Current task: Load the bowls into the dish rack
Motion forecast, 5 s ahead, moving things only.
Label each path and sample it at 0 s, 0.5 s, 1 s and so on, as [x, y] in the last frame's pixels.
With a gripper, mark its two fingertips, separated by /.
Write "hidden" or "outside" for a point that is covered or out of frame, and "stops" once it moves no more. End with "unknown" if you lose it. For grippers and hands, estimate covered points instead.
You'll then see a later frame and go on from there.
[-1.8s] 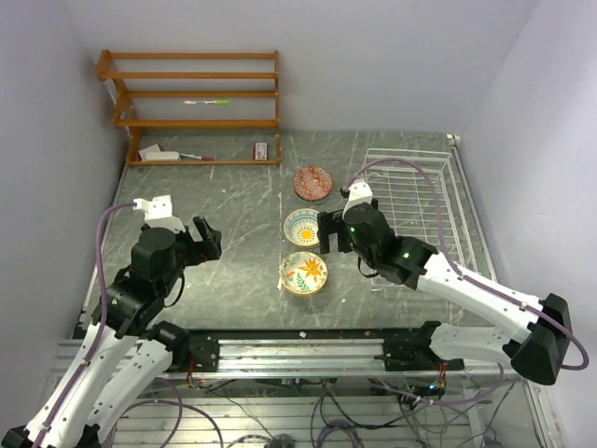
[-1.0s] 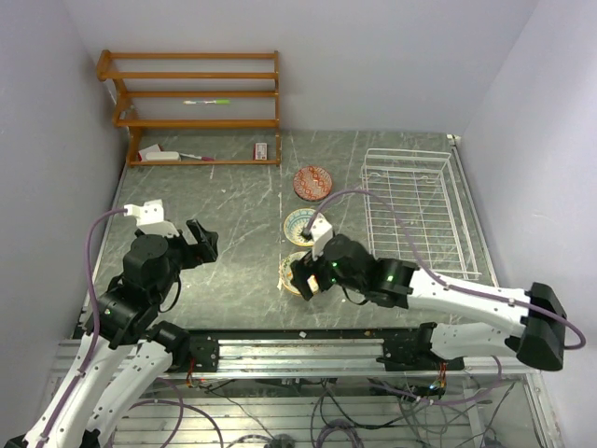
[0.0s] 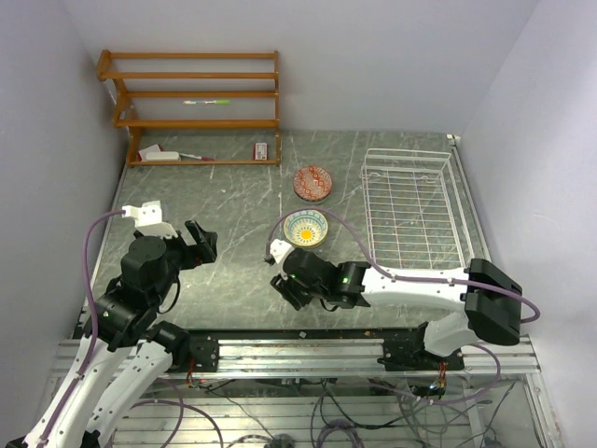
orange floral bowl: hidden [303, 273] [303, 272] [303, 271] hidden hidden hidden hidden hidden hidden [331, 212]
robot's right gripper: [284, 296]/[293, 284] [285, 295]/[292, 285] [288, 289]/[290, 287] [288, 285]/[290, 283] [287, 286]/[291, 281] [284, 290]/[288, 284] [279, 295]/[288, 283] [281, 293]/[286, 286] [284, 286]/[285, 284] [285, 276]/[286, 275] [328, 209]/[330, 208]

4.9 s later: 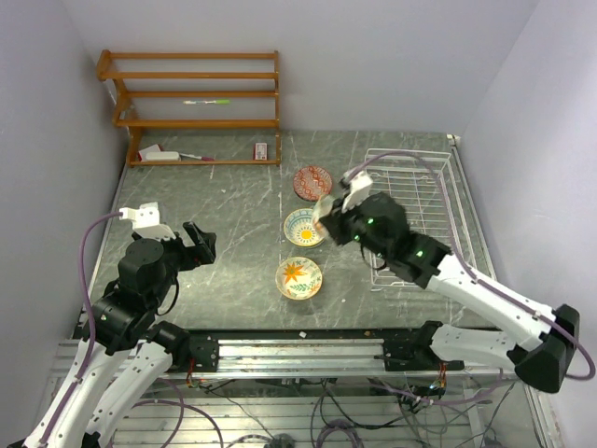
orange floral bowl: [326, 216] [364, 190] [384, 185] [384, 192] [383, 196] [386, 200] [388, 204] [391, 205] [392, 205] [392, 204] [395, 200]
robot's right gripper: [320, 219]/[322, 218] [384, 167]/[386, 167] [394, 178]/[395, 179] [393, 181]/[394, 182] [394, 184]/[394, 185] [402, 189]/[404, 193] [404, 196]/[408, 204] [406, 197]/[413, 208] [404, 177]/[415, 187] [376, 187]/[389, 194] [381, 195]/[396, 203]

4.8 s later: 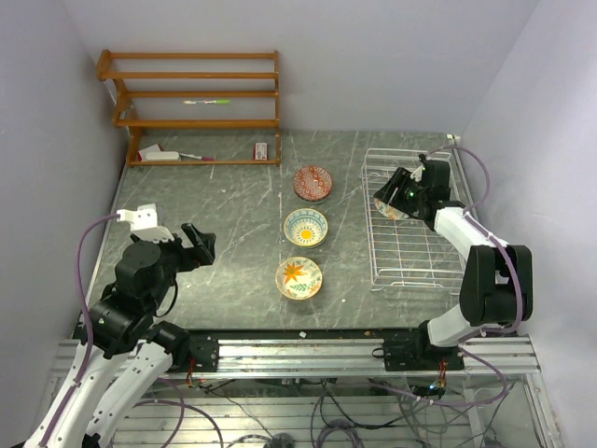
orange floral bowl: [394, 202] [397, 196] [401, 191] hidden hidden hidden hidden hidden [426, 185] stops
robot's right gripper: [376, 195]/[390, 202] [394, 192]/[410, 200] [409, 185]/[425, 194] [383, 177]/[400, 183] [390, 177]/[407, 184] [410, 178]/[426, 187] [428, 181]/[442, 191] [420, 181]/[438, 193] [371, 167]/[395, 173] [288, 222]/[310, 213] [272, 277]/[289, 260]

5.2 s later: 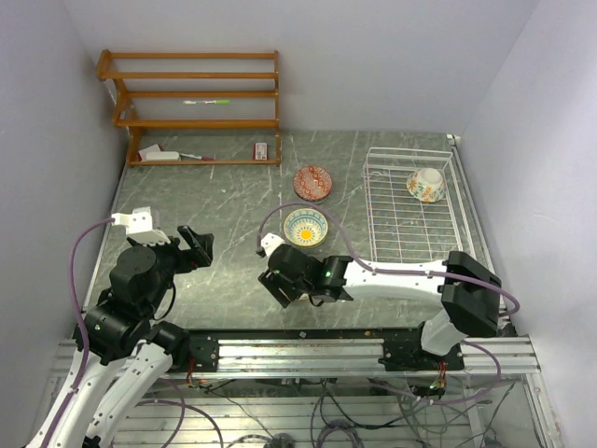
orange floral bowl: [298, 278] [298, 278] [302, 253] [332, 218] [382, 198] [386, 211] [389, 218] [403, 221] [400, 221] stops
robot's right gripper: [276, 293]/[291, 276] [286, 298]/[290, 293] [277, 297]/[279, 295] [325, 207]/[327, 206] [378, 191]/[380, 192] [386, 202]/[387, 203] [390, 209]/[390, 211] [399, 214]/[401, 219] [401, 210]/[402, 211] [398, 209]/[398, 210] [402, 208]/[402, 212]

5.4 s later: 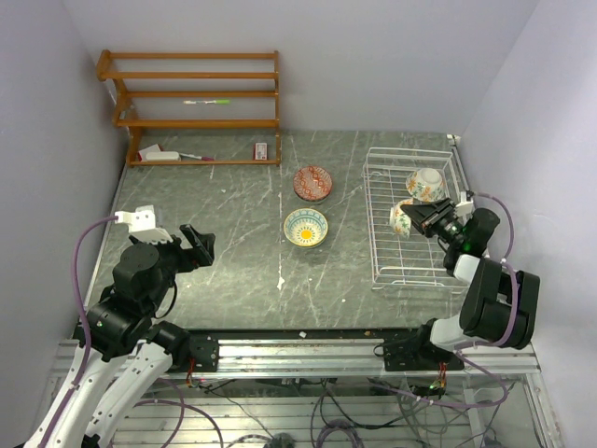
orange floral bowl: [403, 218] [392, 214] [389, 211] [391, 212] [392, 216] [392, 219] [392, 220] [392, 220] [393, 217] [394, 213] [395, 208]
robot's right gripper: [402, 206]/[403, 209] [394, 201]/[394, 202] [396, 200]/[396, 203] [402, 200]/[404, 208] [404, 207]/[407, 217] [408, 209]/[416, 224] [414, 207]/[427, 222] [391, 195]/[416, 206] [386, 209]/[408, 215] [402, 211]/[414, 214] [391, 189]/[415, 197]

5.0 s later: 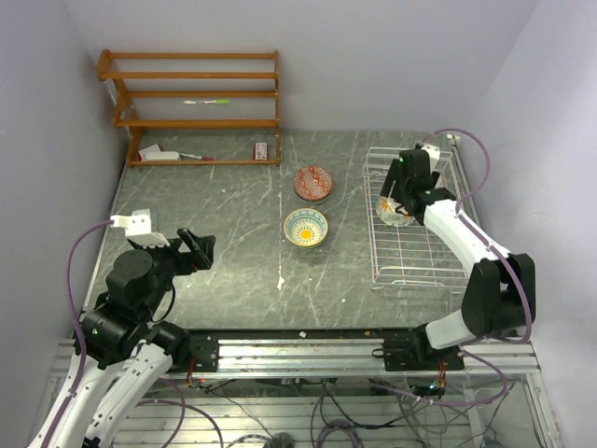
orange floral bowl: [396, 208] hidden hidden hidden hidden [433, 217] stops
robot's right gripper: [390, 188]/[414, 196] [392, 194]/[416, 201] [408, 210]/[431, 219] [425, 211]/[446, 222] [426, 203]/[448, 216] [336, 191]/[359, 189] [279, 233]/[294, 224] [279, 239]/[293, 231] [285, 236]/[288, 234] stops

